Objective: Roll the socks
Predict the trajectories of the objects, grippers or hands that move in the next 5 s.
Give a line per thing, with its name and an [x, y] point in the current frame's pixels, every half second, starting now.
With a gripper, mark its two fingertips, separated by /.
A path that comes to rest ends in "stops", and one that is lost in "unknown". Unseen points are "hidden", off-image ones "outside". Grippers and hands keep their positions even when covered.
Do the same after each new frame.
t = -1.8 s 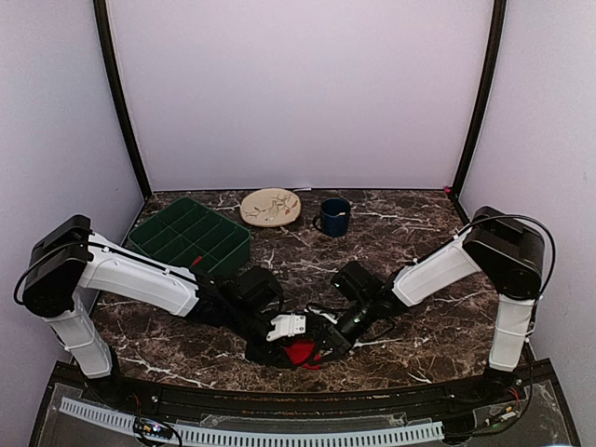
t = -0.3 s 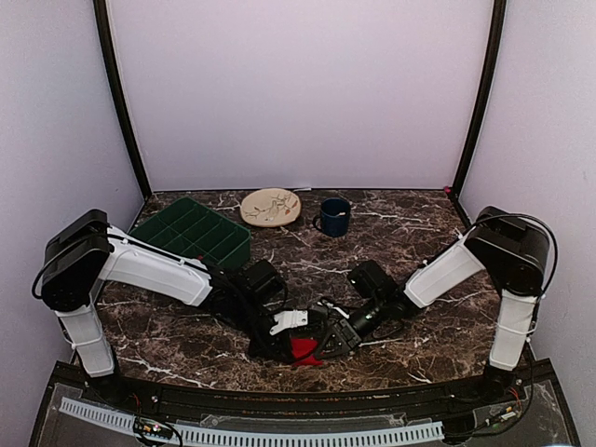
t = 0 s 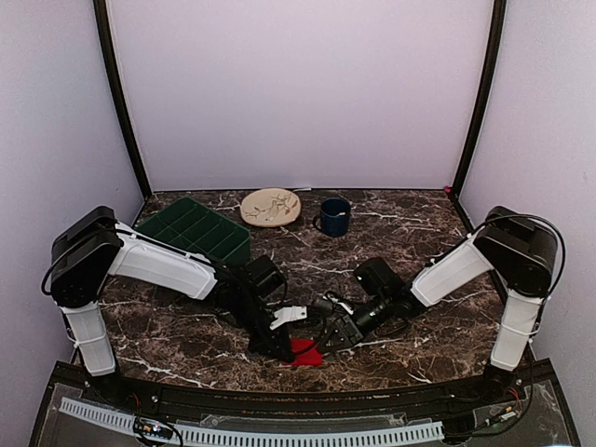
red sock: [304, 351] [296, 353] [293, 354] [292, 355] [291, 356] [290, 356] [288, 355] stops
robot's left gripper: [291, 356]/[291, 360] [285, 359]/[285, 361] [283, 360]/[283, 361] [282, 361]/[283, 362] [281, 361]/[282, 362] [281, 362]/[281, 362] [279, 363]/[280, 364] [275, 355]/[276, 356] [271, 350]/[273, 352] [265, 329]/[268, 333] [259, 313]/[264, 323]
robot's right gripper: [319, 350]/[322, 348] [327, 340]/[332, 335] [319, 352]/[324, 341] [304, 366]/[308, 350] [301, 371]/[304, 353] [302, 367]/[304, 353] [300, 365]/[300, 360] [298, 363]/[299, 359] stops

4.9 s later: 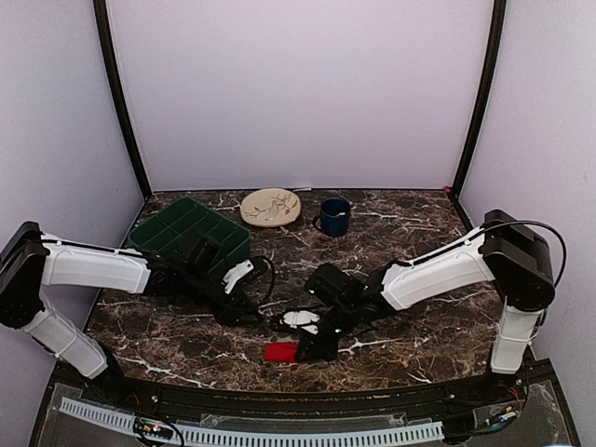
red sock: [284, 352] [285, 354] [288, 357] [287, 358] [288, 359] [291, 360] [295, 360] [299, 360] [301, 357] [296, 343] [268, 288]
robot's left gripper: [257, 312]/[262, 321] [268, 331]/[271, 345] [278, 341]/[278, 359] [283, 351]/[281, 369] [286, 354]/[284, 372] [288, 354]/[285, 373] [292, 358]/[290, 371] [293, 361]/[292, 367] [296, 359]/[296, 365] [292, 351]/[293, 356] [273, 294]/[275, 299]
robot's right gripper: [297, 359]/[298, 357] [298, 362]/[298, 360] [298, 365]/[298, 363] [299, 366]/[299, 364] [299, 367]/[300, 365] [300, 368]/[300, 366] [302, 367]/[303, 366] [303, 368]/[305, 365] [309, 366]/[311, 362] [320, 354]/[324, 348] [327, 324]/[335, 318]

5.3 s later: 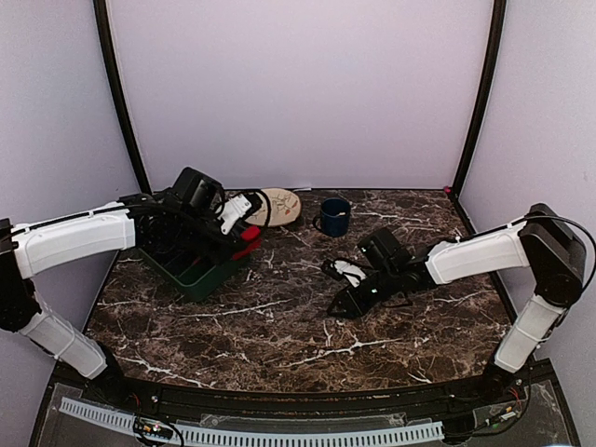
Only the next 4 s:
red sock: [245, 240] [210, 238] [203, 253] [205, 260] [205, 263] hidden hidden hidden [191, 267]
robot's left gripper: [242, 243]/[246, 247] [200, 233]/[204, 236] [197, 255]/[201, 258] [198, 263]/[202, 266] [199, 268]/[202, 271] [202, 278]/[206, 280] [202, 273]/[210, 278] [196, 269]/[207, 276] [190, 232]/[202, 239]
robot's right gripper: [329, 312]/[337, 305] [325, 299]/[334, 292] [323, 299]/[333, 292] stops

